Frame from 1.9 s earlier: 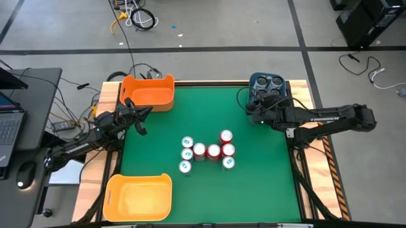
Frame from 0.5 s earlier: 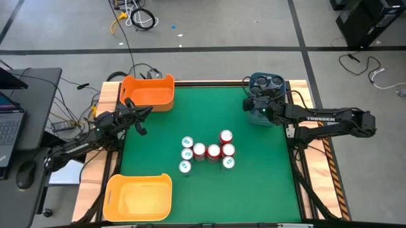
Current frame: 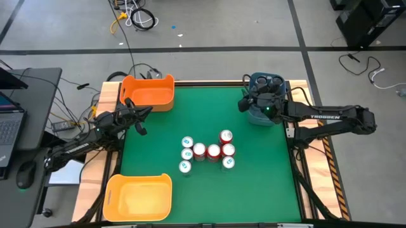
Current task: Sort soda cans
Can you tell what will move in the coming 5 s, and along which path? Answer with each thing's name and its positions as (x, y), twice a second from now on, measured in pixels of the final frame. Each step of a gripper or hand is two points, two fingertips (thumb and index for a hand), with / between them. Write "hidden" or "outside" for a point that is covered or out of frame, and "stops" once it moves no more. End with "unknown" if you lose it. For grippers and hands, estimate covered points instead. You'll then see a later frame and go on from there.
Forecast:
orange plastic bin: (147, 93) (147, 93) (147, 93) (147, 93) (147, 93) (147, 93) (162, 86) (184, 88) (190, 96) stops
robot's left gripper: (153, 107)/(153, 107) (152, 106)/(152, 106) (152, 110)/(152, 110) (167, 107)/(167, 110) (169, 98)/(173, 104) (169, 94)/(173, 99) (176, 103)/(176, 103) (184, 116)/(184, 116) (185, 120)/(185, 122) (188, 114)/(187, 120) (182, 103)/(183, 107)
robot's right gripper: (242, 89)/(253, 83) (235, 100)/(240, 96) (232, 108)/(235, 104) (230, 112)/(233, 107) (230, 112)/(233, 108) (230, 113)/(233, 108) (230, 113)/(233, 108) (229, 113)/(232, 109) (225, 116)/(228, 111) stops

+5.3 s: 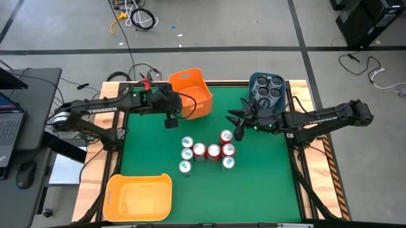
orange plastic bin: (190, 94) (187, 98) (186, 100) (186, 100) (189, 100) (200, 100) (207, 99) stops
human hand: outside outside outside outside (141, 227)/(134, 219) (157, 226)/(150, 216) (167, 225)/(160, 214) outside outside outside outside
robot's left gripper: (181, 105)/(181, 105) (180, 110)/(180, 113) (163, 92)/(164, 95) (158, 91)/(158, 91) (171, 97)/(171, 97) (185, 96)/(185, 96) (190, 88)/(190, 88) (183, 91)/(183, 91) (176, 100)/(176, 100) (177, 108)/(177, 108) (177, 115)/(177, 115)
robot's right gripper: (225, 116)/(228, 112) (225, 116)/(228, 112) (225, 116)/(228, 112) (225, 116)/(228, 112) (225, 116)/(228, 112) (225, 116)/(228, 112) (226, 117)/(228, 112) (215, 121)/(215, 121) (214, 117)/(214, 117) (210, 121)/(210, 121) (213, 115)/(213, 115)

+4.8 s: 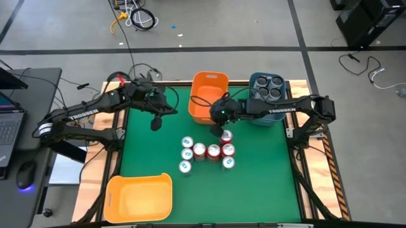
robot's left gripper: (177, 112)/(177, 112) (178, 123)/(178, 123) (184, 133)/(183, 141) (188, 133)/(189, 145) (190, 134)/(191, 146) (190, 136)/(191, 147) (190, 135)/(191, 146) (188, 134)/(189, 146) (184, 134)/(183, 146) (187, 136)/(184, 149) (186, 128)/(184, 140)

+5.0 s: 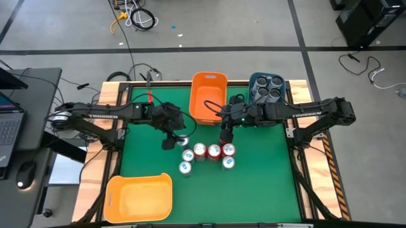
slim silver can: (184, 144) (183, 143) (183, 144) (183, 144) (184, 143) (184, 142) (187, 129) (191, 108) (196, 87) (198, 79) (199, 80)
human hand: outside outside outside outside outside outside outside outside (182, 222)/(174, 208) (184, 216)/(176, 201) (188, 206)/(179, 190)
robot's left gripper: (186, 128)/(184, 140) (183, 132)/(182, 144) (184, 132)/(183, 144) (184, 132)/(182, 144) (181, 133)/(181, 145) (185, 135)/(184, 147) (186, 133)/(185, 142) (190, 103)/(191, 113) (194, 77)/(197, 85) (199, 70)/(203, 78) (198, 71)/(202, 78)

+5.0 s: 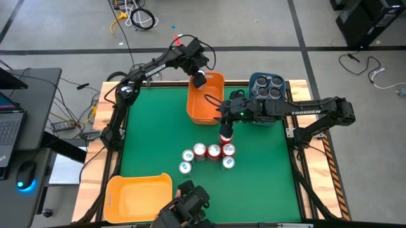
robot's left gripper: (198, 71)/(202, 78) (196, 75)/(200, 82) (192, 70)/(198, 82) (193, 71)/(198, 80) (193, 71)/(197, 78) (195, 71)/(199, 78) (197, 71)/(200, 78) (199, 73)/(202, 80) (197, 70)/(199, 78) (191, 93)/(191, 93) (180, 119)/(180, 119)
robot's right gripper: (214, 117)/(217, 110) (214, 118)/(217, 110) (214, 118)/(217, 110) (214, 118)/(217, 110) (214, 118)/(217, 111) (215, 118)/(217, 111) (215, 119)/(218, 111) (216, 119)/(218, 111) (215, 122)/(218, 112) (215, 127)/(217, 117) (215, 132)/(217, 121)

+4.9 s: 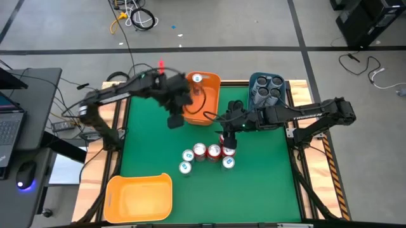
slim silver can: (188, 158) (188, 158) (188, 158) (188, 158) (187, 150) (184, 137) (182, 132) stops
robot's left gripper: (183, 113)/(183, 113) (173, 144)/(173, 144) (173, 153)/(173, 153) (172, 154)/(172, 154) (172, 153)/(172, 154) (173, 150)/(173, 150) (178, 141)/(178, 141) (176, 134)/(177, 135) (176, 128)/(177, 136) (174, 124)/(178, 135) (179, 126)/(183, 136)
robot's right gripper: (215, 131)/(217, 120) (206, 142)/(207, 133) (191, 157)/(190, 145) (189, 160)/(188, 145) (187, 160)/(185, 149) (181, 140)/(181, 131) (180, 133)/(181, 124) (179, 135)/(181, 124) (178, 135)/(180, 123) (188, 129)/(189, 114) (188, 130)/(190, 116)

